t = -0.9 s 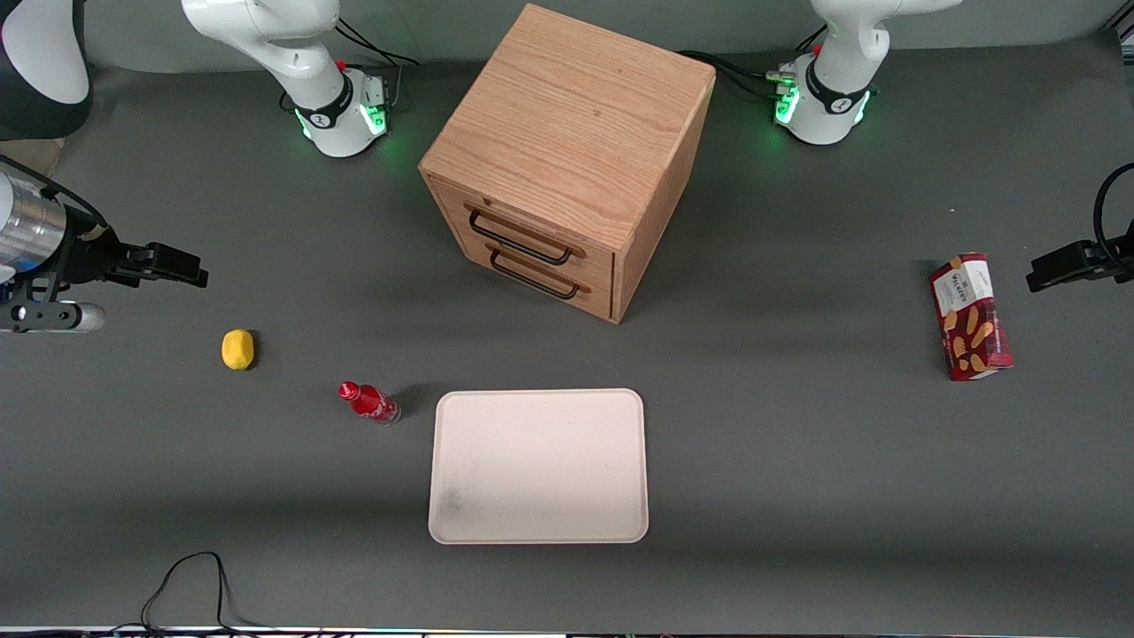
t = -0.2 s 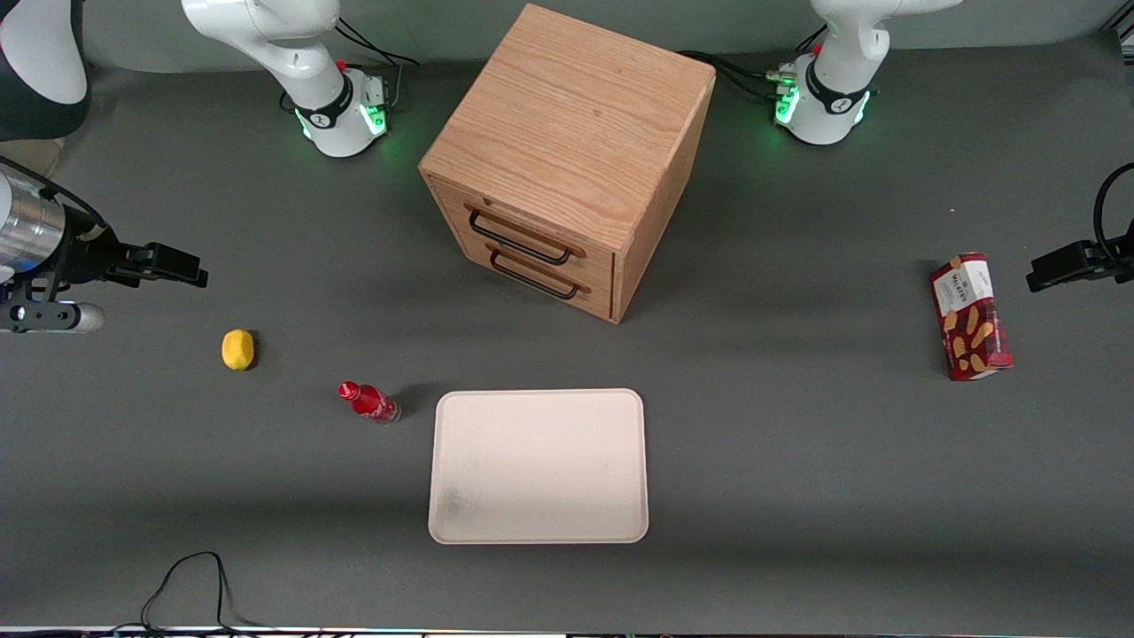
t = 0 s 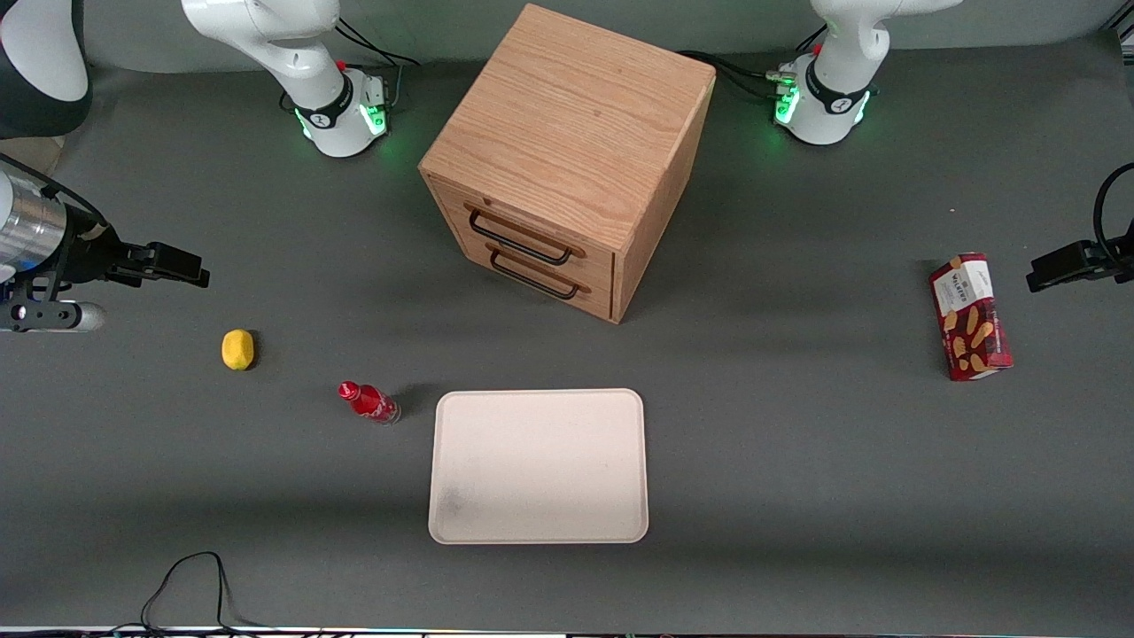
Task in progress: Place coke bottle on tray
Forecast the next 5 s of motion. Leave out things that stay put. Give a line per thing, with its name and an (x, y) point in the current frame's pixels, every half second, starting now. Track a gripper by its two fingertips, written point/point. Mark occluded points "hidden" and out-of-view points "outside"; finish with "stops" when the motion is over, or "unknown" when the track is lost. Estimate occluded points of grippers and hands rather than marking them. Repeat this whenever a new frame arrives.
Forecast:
red coke bottle: (370, 402) (370, 402) (370, 402) (370, 402) (370, 402) (370, 402) (370, 402) (370, 402) (350, 380) (316, 347) (321, 362)
gripper: (144, 281)/(206, 281) (161, 293)/(224, 292) (269, 367)/(332, 366) (273, 372)/(336, 370) (309, 398)/(366, 394) (328, 400)/(381, 396) (329, 391)/(377, 386) (346, 391)/(363, 389) (331, 376)/(349, 374) (265, 312)/(287, 311) (273, 337)/(295, 338)

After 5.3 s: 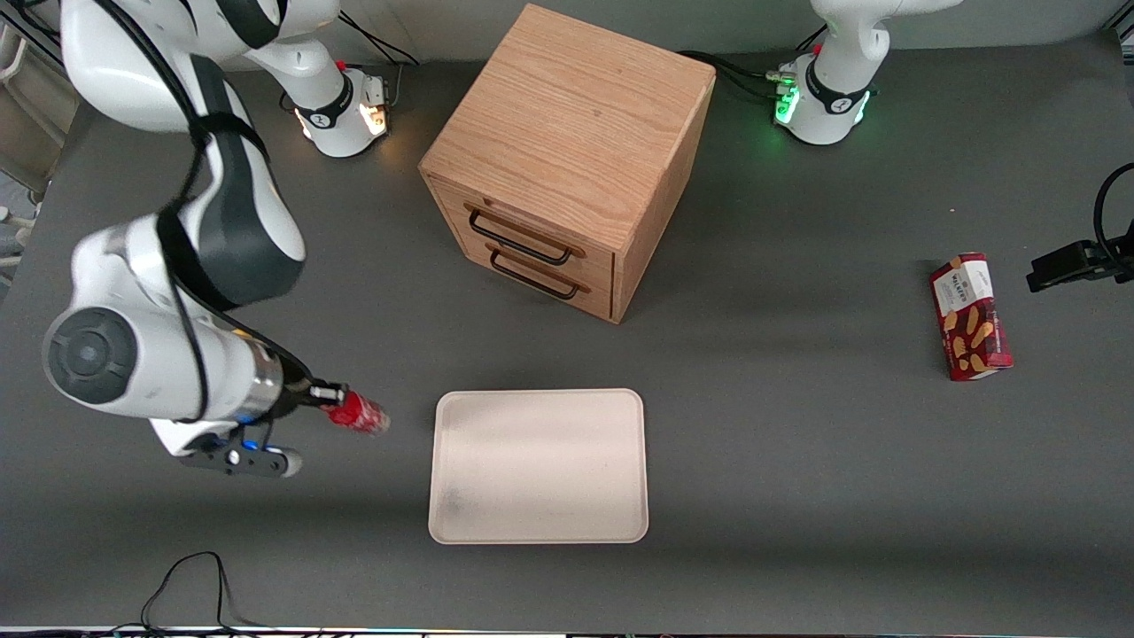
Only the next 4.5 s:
red coke bottle: (356, 411) (406, 452) (441, 482) (446, 488) stops
gripper: (321, 394)/(341, 397) (397, 449)/(415, 454) (417, 463)/(434, 468) (423, 466)/(440, 471) (405, 467)/(447, 478) (400, 466)/(450, 480) (401, 465)/(451, 479) (368, 412)/(425, 422) (256, 321)/(319, 317) (173, 262)/(239, 259)

